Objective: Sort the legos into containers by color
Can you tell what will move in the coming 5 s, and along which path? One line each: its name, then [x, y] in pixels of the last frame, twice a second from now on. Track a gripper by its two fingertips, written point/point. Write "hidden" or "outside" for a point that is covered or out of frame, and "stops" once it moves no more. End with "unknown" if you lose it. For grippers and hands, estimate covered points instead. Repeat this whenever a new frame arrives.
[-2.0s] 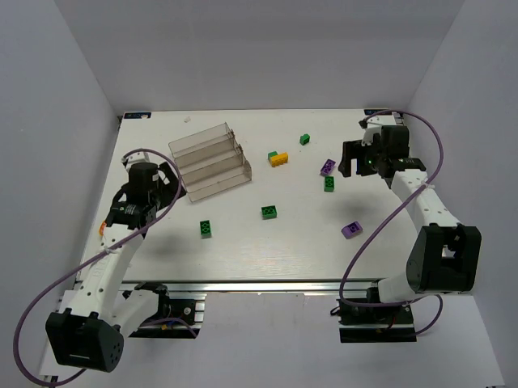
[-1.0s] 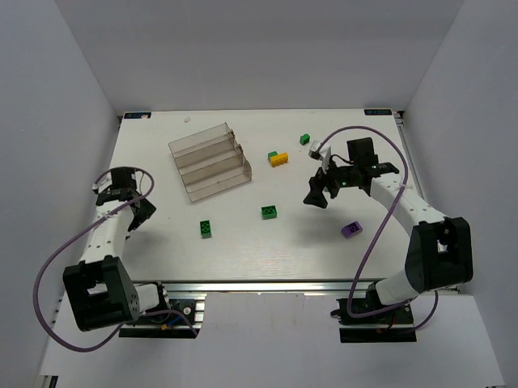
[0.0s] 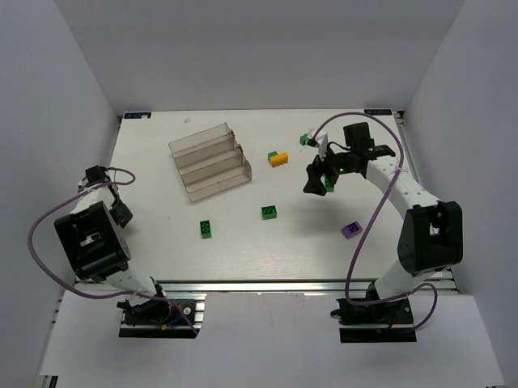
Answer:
rounded yellow lego: hidden hidden [120, 229] [147, 208] [176, 171] [200, 173] [217, 179] stops
robot's left gripper: [97, 240]/[119, 228] [97, 231]/[117, 221] [109, 229]/[120, 223] [139, 210]/[148, 204] [172, 165]/[178, 159] [200, 165]/[207, 160] [196, 158]/[209, 150] [188, 159]/[200, 152] [183, 182]/[197, 174] [182, 185]/[196, 176] [186, 179]/[198, 170]
robot's right gripper: [304, 190]/[313, 172] [305, 191]/[315, 174] [305, 191]/[315, 174] [305, 194]/[315, 178] [305, 195]/[315, 178] [305, 195]/[315, 178] [303, 188]/[314, 171] [278, 159]/[284, 141] [288, 164]/[284, 145] [282, 166]/[278, 149] [282, 162]/[281, 157]

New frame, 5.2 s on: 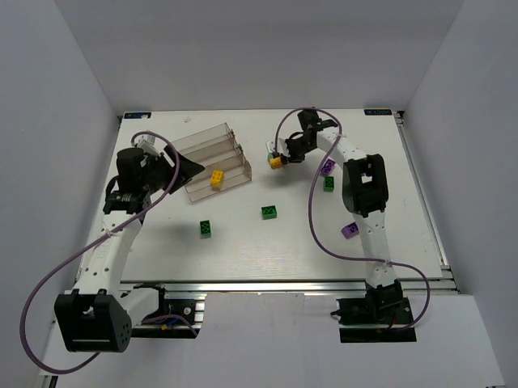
long yellow lego: [278, 162] [278, 170] [267, 177] [258, 184] [260, 178] [259, 176] [259, 180] [260, 185] [262, 199] [258, 181] [236, 166]
small green lego: [273, 157] [272, 166] [260, 172] [252, 179] [255, 174] [255, 169] hidden hidden [215, 158] [203, 159] [200, 170]
robot's left gripper: [192, 176]/[203, 167] [225, 181]/[238, 172] [242, 178]/[255, 171] [248, 180]/[259, 174] [251, 179]/[259, 172] [251, 179]/[260, 172] [253, 177]/[259, 171] [249, 175]/[254, 171] [213, 157]/[220, 153] [197, 159]/[210, 152] [188, 158]/[205, 149]
robot's right gripper: [283, 164]/[281, 158] [284, 169]/[281, 163] [270, 189]/[267, 183] [264, 187]/[261, 180] [266, 180]/[264, 173] [264, 179]/[263, 171] [265, 181]/[263, 174] [266, 190]/[263, 183] [268, 200]/[265, 194] [264, 184]/[262, 177] [242, 169]/[242, 162]

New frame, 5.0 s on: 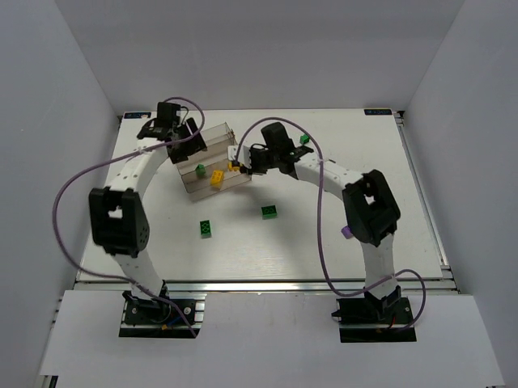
long yellow lego: [236, 166] [233, 167] [235, 178] stops
rectangular green lego: [206, 229] [206, 229] [206, 229] [206, 229] [212, 220] hidden hidden [223, 159] stops
rectangular green lego: [269, 212] [269, 212] [269, 212] [269, 212] [269, 212] [269, 212] [269, 212] [269, 212] [266, 207] [251, 182] [225, 153]
robot's left gripper: [188, 158]/[205, 149] [186, 210]/[204, 201] [195, 230]/[213, 221] [199, 229]/[217, 226] [209, 216]/[219, 214] [201, 144]/[210, 142] [195, 156]/[210, 152] [190, 150]/[208, 144] [174, 174]/[193, 165] [170, 190]/[189, 179] [169, 199]/[186, 187]
robot's right gripper: [242, 169]/[242, 162] [237, 170]/[236, 153] [246, 164]/[249, 148] [264, 175]/[271, 155] [273, 184]/[277, 171] [280, 211]/[280, 190] [277, 209]/[278, 188] [271, 216]/[267, 195] [267, 216]/[265, 208] [240, 174]/[239, 164] [222, 157]/[225, 149]

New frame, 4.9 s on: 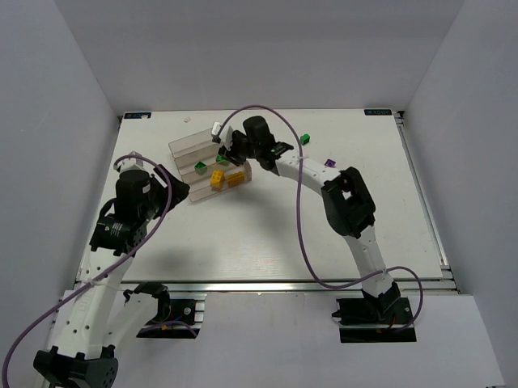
rectangular green lego: hidden hidden hidden [329, 183] [329, 183] [329, 183] [329, 183] [317, 172] [273, 144] [227, 137] [223, 143]
robot's left gripper: [169, 198]/[187, 185] [172, 200]/[189, 187] [181, 193]/[197, 182] [221, 177]/[226, 174] [246, 178]/[259, 173] [247, 179]/[261, 174] [244, 180]/[259, 175] [241, 180]/[255, 175] [217, 169]/[234, 164] [195, 174]/[214, 167] [191, 178]/[212, 171]
robot's right gripper: [222, 156]/[225, 147] [219, 147]/[224, 138] [219, 141]/[228, 128] [287, 124]/[296, 116] [329, 202]/[345, 194] [328, 189]/[344, 184] [320, 183]/[338, 182] [324, 186]/[332, 185] [271, 142]/[275, 136] [220, 143]/[225, 137] [217, 146]/[225, 137]

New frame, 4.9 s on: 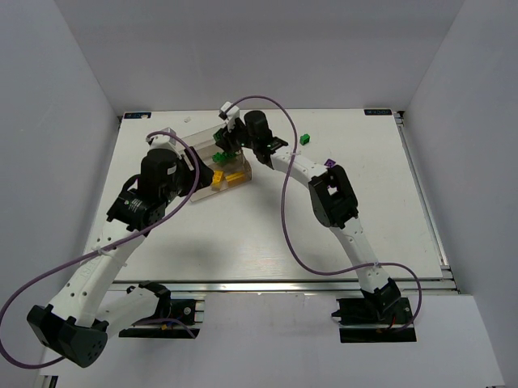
rectangular green lego: [219, 137] [231, 153] stops
small green lego: [304, 139] [304, 139] [304, 139] [304, 139] hidden [279, 134] [224, 136] hidden [231, 149] stops
robot's left gripper: [191, 178]/[212, 171] [190, 178]/[210, 171] [191, 181]/[212, 174] [193, 180]/[214, 173] [194, 180]/[214, 173] [191, 180]/[211, 172] [187, 179]/[206, 170] [189, 182]/[208, 172] [228, 174]/[229, 174] [280, 163]/[293, 162] [305, 166]/[323, 170]
robot's right gripper: [216, 143]/[223, 135] [228, 138]/[230, 136] [286, 132]/[304, 125] [297, 142]/[312, 133] [298, 144]/[306, 138] [284, 142]/[289, 137] [219, 137]/[223, 131] [220, 148]/[228, 138] [256, 135]/[256, 135] [330, 164]/[342, 163] [356, 157]/[365, 161]

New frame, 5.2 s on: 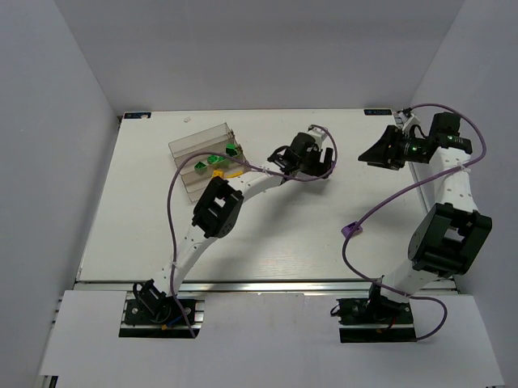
narrow purple lego: [328, 167] [327, 167] [326, 166] [303, 151] [244, 126] [207, 132] hidden [195, 149] stops
wide purple lego: [351, 230] [351, 230] [351, 230] [351, 230] [351, 230] [351, 230] [351, 230] [351, 230] [351, 229] [326, 202] [295, 168]
robot's left gripper: [313, 165]/[331, 171] [318, 164]/[332, 171] [317, 165]/[325, 169] [304, 153]/[313, 156] [219, 133]/[229, 133] [196, 141]/[205, 141] [189, 144]/[204, 143] [190, 127]/[206, 125] [177, 167]/[197, 163] [172, 176]/[193, 170] [167, 180]/[187, 172]
robot's right gripper: [359, 158]/[368, 162] [361, 158]/[370, 163] [360, 164]/[368, 167] [360, 169]/[367, 172] [351, 186]/[358, 184] [345, 193]/[352, 190] [344, 199]/[354, 190] [357, 227]/[352, 205] [355, 241]/[345, 220] [347, 221]/[343, 212] [230, 139]/[231, 130]

